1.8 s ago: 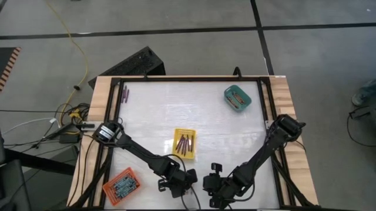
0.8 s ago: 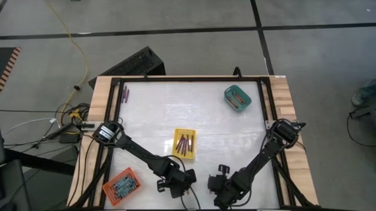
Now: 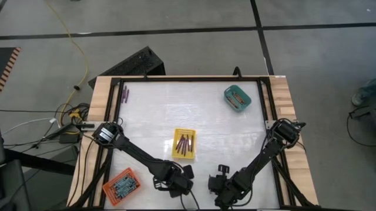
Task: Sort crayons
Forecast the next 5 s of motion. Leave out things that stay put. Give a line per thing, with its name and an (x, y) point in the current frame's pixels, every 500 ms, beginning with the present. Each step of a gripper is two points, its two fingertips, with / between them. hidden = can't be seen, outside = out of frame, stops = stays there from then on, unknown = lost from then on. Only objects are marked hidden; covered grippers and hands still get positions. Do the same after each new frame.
left gripper: (176, 183)/(186, 179) (179, 182)/(185, 176) (176, 179)/(185, 172) (176, 180)/(185, 174) (176, 181)/(185, 176) (176, 182)/(184, 178) (177, 181)/(183, 178) (182, 171)/(184, 169) (184, 153)/(186, 151) (181, 144)/(184, 142) (181, 145)/(186, 141)

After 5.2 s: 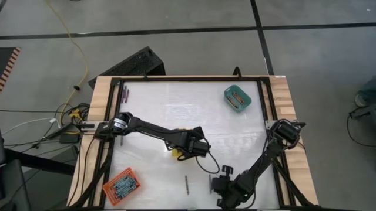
left gripper: (180, 145)/(186, 141) (177, 140)/(185, 132) (172, 147)/(181, 138) (166, 164)/(175, 154) (161, 168)/(169, 158) (156, 172)/(165, 160) (154, 172)/(162, 160) (154, 173)/(162, 161) (154, 173)/(163, 162) stops
right gripper: (214, 189)/(221, 184) (220, 189)/(221, 180) (216, 189)/(219, 179) (207, 189)/(216, 181) (206, 188)/(215, 182) (207, 187)/(214, 183) (208, 181)/(211, 179) (206, 156)/(208, 154) (203, 132)/(205, 129) (214, 105)/(216, 103) (229, 97)/(231, 95)

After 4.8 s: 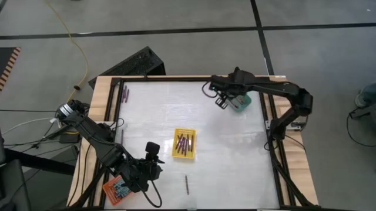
left gripper: (157, 175)/(165, 163) (157, 175)/(165, 163) (156, 175)/(165, 164) (156, 176)/(165, 165) (154, 175)/(164, 165) (154, 175)/(163, 164) (152, 180)/(162, 169) (154, 186)/(164, 177) (170, 191)/(180, 183) (180, 190)/(191, 184) (184, 187)/(191, 184)
right gripper: (225, 97)/(227, 94) (234, 98)/(237, 96) (234, 99)/(237, 97) (234, 101)/(237, 98) (233, 101)/(239, 97) (234, 101)/(240, 95) (225, 124)/(229, 116) (216, 152)/(219, 143) (218, 177)/(219, 169) (218, 188)/(218, 180) (218, 189)/(217, 181)

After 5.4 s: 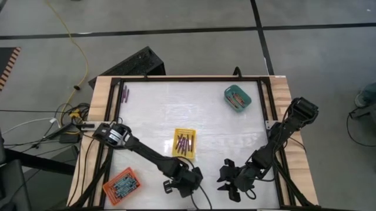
left gripper: (186, 184)/(189, 183) (189, 181)/(192, 179) (206, 176)/(207, 173) (207, 177)/(209, 174) (208, 177)/(210, 174) (208, 178)/(210, 175) (205, 175)/(209, 170) (188, 171)/(191, 163) (167, 167)/(170, 156) (146, 162)/(149, 149) (146, 163)/(148, 150)
right gripper: (217, 189)/(216, 182) (218, 190)/(217, 181) (212, 183)/(213, 172) (210, 185)/(210, 175) (209, 188)/(210, 180) (208, 186)/(208, 182) (205, 180)/(206, 176) (212, 154)/(213, 150) (222, 123)/(224, 120) (231, 92)/(234, 90) (233, 97)/(235, 95)

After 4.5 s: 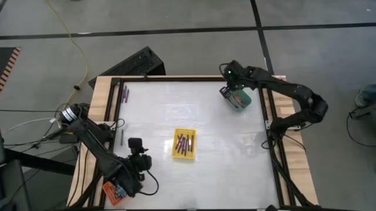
left gripper: (146, 162)/(149, 149) (146, 163)/(148, 150) (146, 163)/(148, 150) (144, 162)/(147, 149) (136, 154)/(137, 142) (125, 141)/(127, 130) (130, 139)/(134, 130) (139, 104)/(140, 97) (132, 96)/(132, 88) (129, 92)/(130, 86) (129, 93)/(129, 87)
right gripper: (231, 92)/(234, 90) (233, 97)/(235, 95) (233, 99)/(236, 97) (232, 100)/(237, 96) (229, 99)/(234, 93) (216, 106)/(219, 101) (213, 118)/(215, 112) (211, 123)/(213, 116) (211, 124)/(213, 117) (212, 128)/(213, 121) (212, 129)/(213, 122)

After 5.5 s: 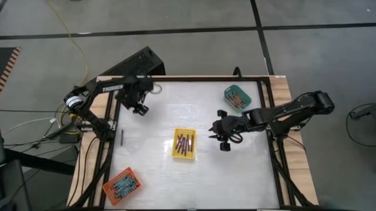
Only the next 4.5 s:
purple crayon: (122, 138) (122, 138) (122, 138) (122, 138) (122, 138) (122, 138) (122, 138) (123, 142) (128, 155) (130, 164)
left gripper: (132, 105)/(134, 99) (126, 127)/(129, 123) (126, 128)/(128, 125) (124, 129)/(127, 126) (123, 129)/(126, 127) (123, 129)/(125, 127) (122, 130)/(124, 129) (128, 136)/(130, 134) (137, 135)/(140, 134) (161, 155)/(163, 154)
right gripper: (208, 137)/(208, 130) (207, 147)/(207, 139) (206, 147)/(205, 139) (206, 148)/(205, 141) (206, 149)/(205, 142) stops

